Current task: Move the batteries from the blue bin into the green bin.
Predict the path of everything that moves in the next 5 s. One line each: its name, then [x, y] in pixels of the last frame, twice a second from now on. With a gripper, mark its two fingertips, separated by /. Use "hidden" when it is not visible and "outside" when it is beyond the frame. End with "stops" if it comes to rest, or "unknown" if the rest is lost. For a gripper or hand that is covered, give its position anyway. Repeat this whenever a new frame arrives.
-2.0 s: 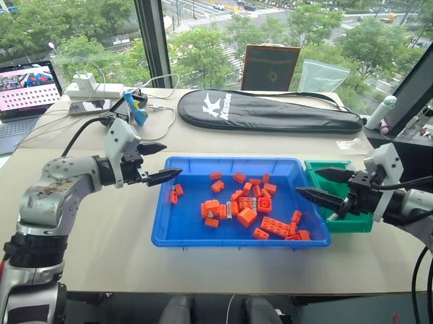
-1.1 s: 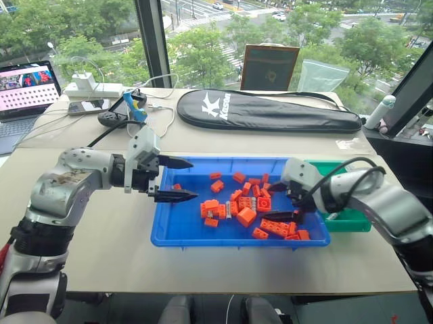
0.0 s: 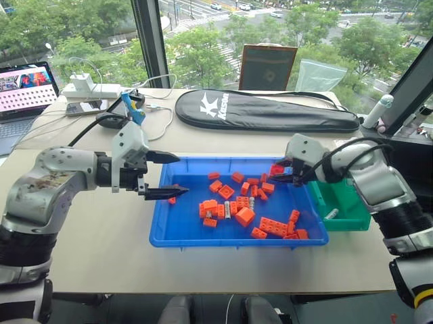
grey cylindrical battery: [252, 204] [252, 204] [252, 204] [252, 204] hidden hidden [278, 220] stops
orange square block: [277, 170] [278, 177] hidden [278, 177] [280, 177] [283, 178] [287, 180] stops
large orange cube block: [245, 216] [245, 216] [245, 216] [244, 215] [248, 207] [260, 191] [273, 175] stops
orange studded block: [242, 202] [242, 202] [242, 202] [244, 201] [247, 199] stops
left gripper: [181, 159]/[189, 190] [183, 157]/[191, 186] [188, 159]/[195, 190] [189, 166]/[194, 196] [189, 167]/[193, 198] [190, 165]/[195, 195] [191, 163]/[196, 193] stops
right gripper: [274, 163]/[269, 178] [270, 150]/[264, 177] [246, 196]/[240, 227] [247, 200]/[238, 222] [254, 201]/[246, 218] [266, 194]/[259, 216] [279, 186]/[273, 215] [281, 203]/[277, 219] [279, 205]/[276, 217] [279, 206]/[275, 219] [277, 208]/[274, 221]

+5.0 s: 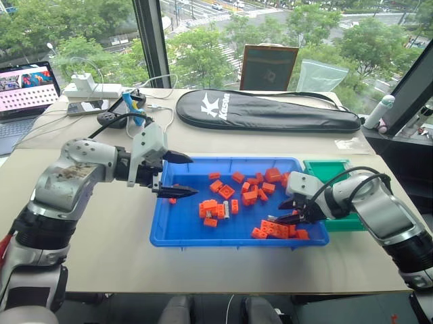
grey cylindrical battery: [278, 220] [278, 220] [275, 213] [277, 211] [275, 211] [272, 187] [341, 180] [327, 200] hidden hidden hidden
left gripper: [194, 161]/[199, 192] [195, 161]/[200, 191] [196, 160]/[202, 191] [196, 160]/[202, 191] [198, 161]/[204, 192] [198, 161]/[204, 191] [209, 159]/[213, 189] [206, 157]/[211, 186] [201, 154]/[208, 183] [201, 155]/[207, 185] [200, 157]/[207, 187]
right gripper: [277, 208]/[274, 221] [275, 209]/[272, 222] [266, 207]/[264, 220] [271, 194]/[268, 209] [270, 206]/[268, 216] [271, 183]/[267, 191] [336, 176]/[335, 183] [300, 178]/[292, 203] [243, 191]/[240, 221] [238, 196]/[234, 220] [242, 196]/[239, 211]

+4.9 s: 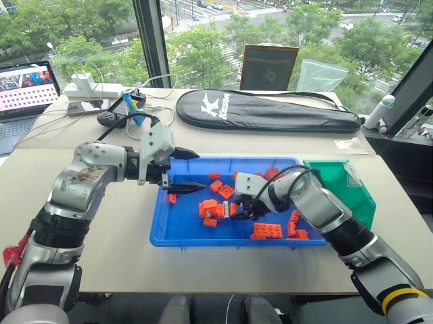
grey cylindrical battery: [227, 209] [227, 209] [227, 209] [225, 209] [227, 209] [239, 207] [255, 183] [327, 169] hidden hidden hidden
small narrow orange block: [233, 209] [276, 179] [275, 197] hidden hidden hidden [275, 200] [272, 199] [272, 199] [272, 199] hidden
left gripper: [200, 157]/[206, 186] [202, 159]/[208, 188] [189, 162]/[195, 192] [183, 168]/[189, 198] [183, 169]/[190, 200] [187, 167]/[194, 197] [194, 165]/[199, 196] [202, 165]/[206, 195] [187, 167]/[192, 197] [164, 170]/[170, 199] [161, 171]/[168, 200]
right gripper: [233, 202]/[230, 217] [278, 171]/[273, 187] [241, 184]/[237, 211] [228, 201]/[226, 228] [220, 199]/[221, 223] [233, 205]/[232, 213] [251, 178]/[250, 186] [324, 162]/[319, 169] [282, 155]/[274, 178] [229, 180]/[224, 209] [214, 192]/[211, 218]

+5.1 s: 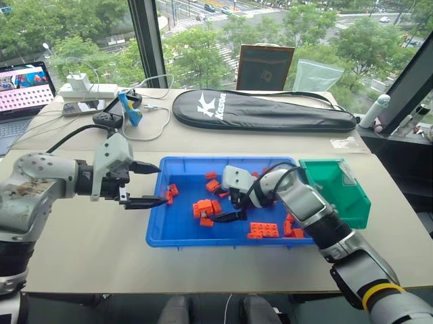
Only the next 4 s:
grey cylindrical battery: [204, 211] [200, 209] [196, 206] [193, 206] [194, 205] [194, 206] [231, 195] [292, 179] [339, 171]
orange rectangular block: [204, 205] [219, 197] [237, 187] [236, 185] hidden [235, 185] stops
left gripper: [162, 171]/[168, 200] [164, 170]/[170, 200] [167, 169]/[173, 199] [166, 169]/[173, 198] [164, 170]/[170, 200] [163, 171]/[169, 200] [172, 162]/[179, 191] [187, 149]/[196, 177] [198, 137]/[209, 163]
right gripper: [212, 193]/[210, 219] [223, 187]/[219, 209] [237, 178]/[233, 195] [222, 172]/[216, 196] [196, 187]/[184, 211] [192, 194]/[183, 216] [231, 188]/[222, 204] [294, 173]/[282, 189] [342, 164]/[328, 182]

